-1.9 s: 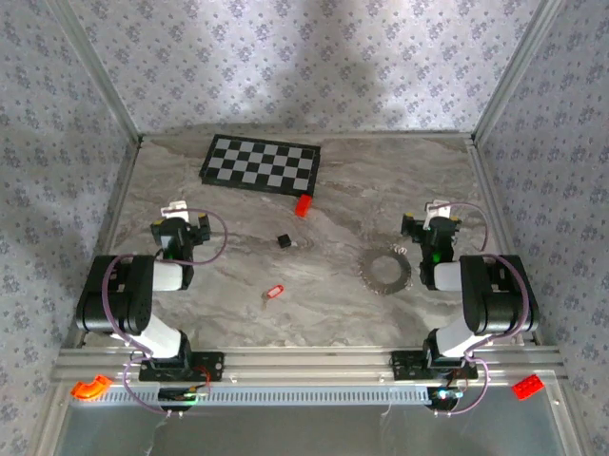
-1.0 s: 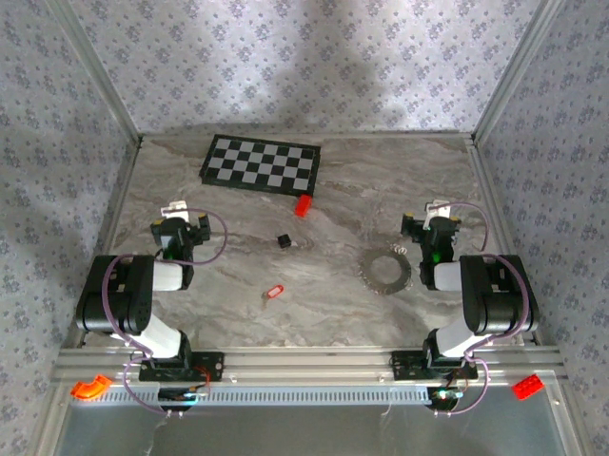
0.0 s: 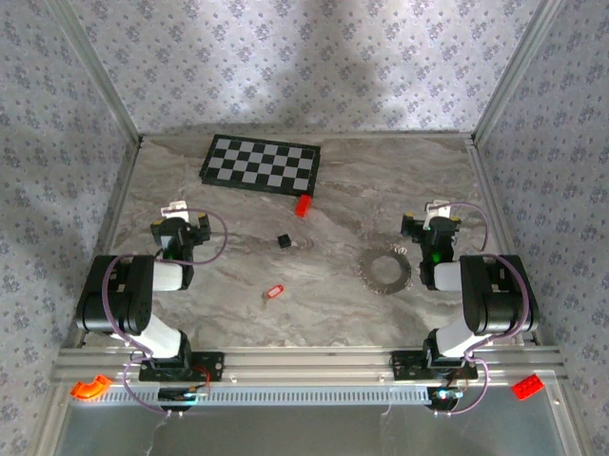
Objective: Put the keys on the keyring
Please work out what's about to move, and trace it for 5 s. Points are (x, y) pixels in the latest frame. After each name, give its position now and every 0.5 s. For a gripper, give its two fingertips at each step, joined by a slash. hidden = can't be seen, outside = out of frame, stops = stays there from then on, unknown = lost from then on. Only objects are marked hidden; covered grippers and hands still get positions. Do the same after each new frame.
robot's left gripper: (164, 222)/(197, 216) (164, 222)/(197, 216) (163, 218)/(197, 212) (162, 217)/(196, 212) (159, 211)/(195, 202) (194, 223)/(228, 218) (246, 238)/(275, 246) (285, 260)/(306, 276) (308, 274)/(327, 288) (326, 275)/(341, 282) (345, 276)/(357, 282)
robot's right gripper: (412, 215)/(446, 218) (411, 215)/(444, 218) (411, 212)/(444, 215) (409, 214)/(443, 215) (408, 208)/(445, 211) (378, 222)/(416, 220) (364, 249)/(402, 245) (364, 271)/(397, 271) (373, 262)/(398, 269) (376, 252)/(400, 260) (382, 251)/(406, 260)

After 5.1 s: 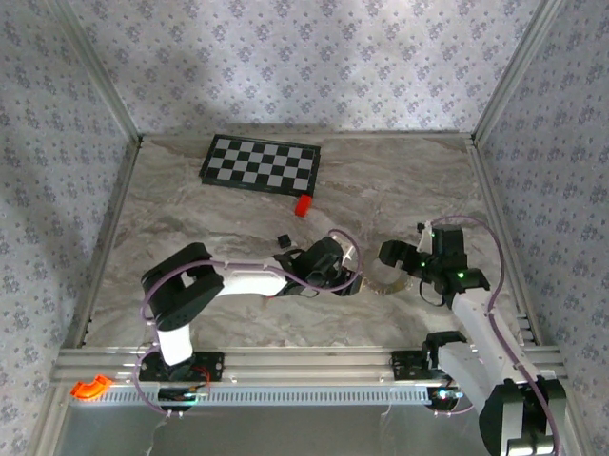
large metal ring with small keyrings: (385, 271) (385, 271) (385, 271) (385, 271) (385, 271) (385, 271) (383, 274) (359, 285) (331, 285) (304, 302) (308, 300)
robot's left gripper: (348, 277)/(359, 282) (356, 279)/(365, 282) (360, 280)/(367, 282) (357, 280)/(365, 283) (361, 279)/(367, 281) (363, 279)/(366, 280) (366, 281)/(366, 281) (351, 277)/(351, 277) (326, 269)/(326, 269) (315, 278)/(315, 278) (318, 275)/(318, 275)
robot's right gripper: (382, 250)/(407, 260) (385, 252)/(409, 262) (387, 252)/(411, 262) (389, 251)/(412, 262) (390, 252)/(413, 263) (390, 251)/(413, 262) (390, 253)/(413, 264) (382, 252)/(401, 257) (350, 257)/(361, 247) (333, 281)/(334, 270) (326, 291)/(326, 281)

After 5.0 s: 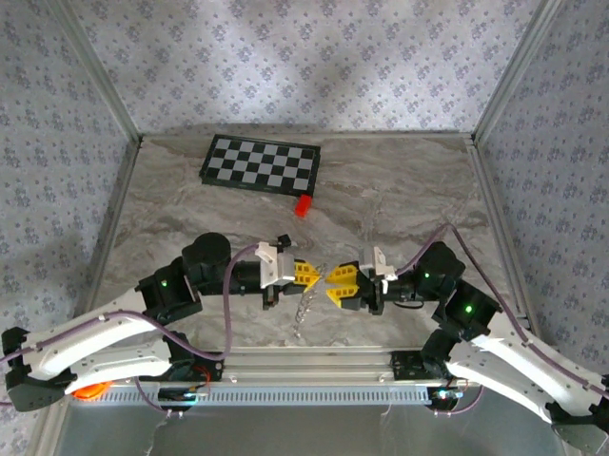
large metal ring with small keyrings: (308, 300) (319, 302) (313, 303) (317, 304) (315, 304) (320, 305) (322, 305) (318, 305) (317, 308) (314, 299) (317, 300)
robot's left gripper: (318, 275)/(318, 275) (321, 274)/(321, 274) (321, 277)/(321, 277) (323, 277)/(323, 278) (323, 277)/(323, 278) (303, 266)/(306, 283) (301, 271)/(304, 285) (310, 277)/(312, 285) (314, 285)/(314, 287) (313, 286)/(313, 287) (312, 275)/(312, 275)
robot's right gripper: (326, 291)/(326, 281) (326, 288)/(327, 278) (328, 284)/(330, 270) (324, 282)/(325, 273) (324, 279)/(324, 279) (324, 282)/(324, 282) (321, 280)/(321, 280) (318, 285)/(318, 284) (317, 286)/(317, 286) (318, 295)/(320, 274) (324, 291)/(328, 272)

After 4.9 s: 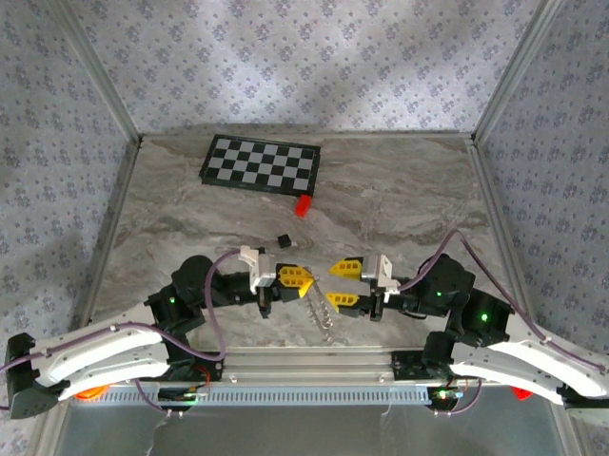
large metal ring with small keyrings: (318, 302) (314, 293) (312, 294) (311, 298) (312, 288) (311, 292) (309, 295) (306, 296) (306, 303) (306, 310) (305, 309)
robot's left gripper: (313, 278)/(313, 278) (314, 276)/(314, 276) (315, 276)/(315, 277) (311, 277)/(311, 280) (299, 266)/(303, 282) (302, 277)/(304, 287) (305, 277)/(306, 283) (307, 279)/(307, 281) (303, 282)/(303, 282) (299, 289)/(299, 289) (301, 291)/(301, 291)
robot's right gripper: (324, 293)/(328, 272) (320, 288)/(322, 272) (317, 281)/(317, 276) (314, 281)/(314, 281) (316, 276)/(316, 275) (314, 282)/(314, 282) (312, 283)/(312, 283) (313, 283)/(313, 283) (314, 291)/(317, 273) (318, 301)/(320, 282) (307, 297)/(308, 284)

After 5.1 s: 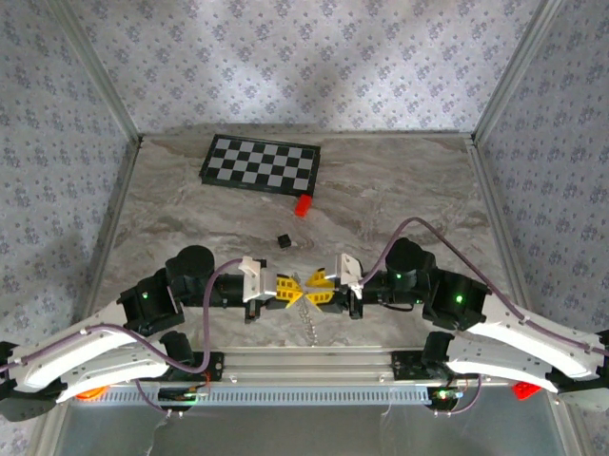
large metal ring with small keyrings: (304, 309) (302, 304) (303, 305) (305, 305) (305, 306) (306, 304) (301, 300) (291, 284) (283, 285) (258, 280) (246, 277)
robot's left gripper: (301, 291)/(301, 291) (303, 290)/(303, 290) (302, 282)/(303, 295) (302, 282)/(303, 293) (303, 284)/(304, 291) (304, 288)/(304, 288) (299, 277)/(299, 277) (288, 270)/(288, 270) (267, 270)/(267, 270) (249, 269)/(250, 269) (232, 261)/(232, 261)
robot's right gripper: (307, 296)/(307, 286) (306, 293)/(306, 290) (309, 293)/(309, 292) (310, 294)/(310, 293) (309, 294)/(309, 293) (309, 292)/(309, 292) (307, 296)/(310, 270) (309, 281)/(328, 249) (321, 264)/(349, 245) (304, 273)/(330, 260) (273, 281)/(292, 273)

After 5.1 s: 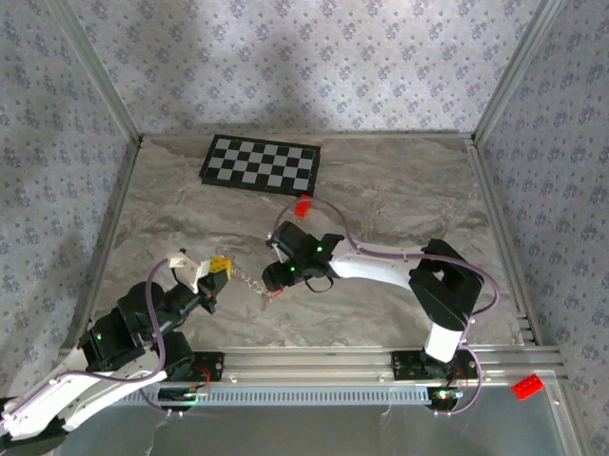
large metal ring with small keyrings: (244, 276) (236, 268) (233, 276) (232, 274) (238, 273) (245, 275) (257, 284) (269, 294) stops
key with red tag: (272, 295) (272, 295) (272, 295) (282, 297) (299, 299) (314, 300) (326, 299) (338, 298) (336, 299) stops
robot's left gripper: (229, 260)/(229, 260) (220, 259)/(220, 259) (220, 260)/(220, 260) (220, 261)/(220, 261) (222, 261)/(222, 261) (240, 263)/(240, 263) (260, 270)/(260, 270) stops
robot's right gripper: (269, 282)/(285, 275) (262, 291)/(274, 286) (266, 293)/(273, 289) (269, 294)/(271, 294) (280, 293)/(280, 292) (322, 297)/(323, 296) (337, 299)/(338, 298) (337, 292)/(347, 288) (332, 291)/(339, 287) (334, 294)/(337, 292) (338, 297)/(338, 297)

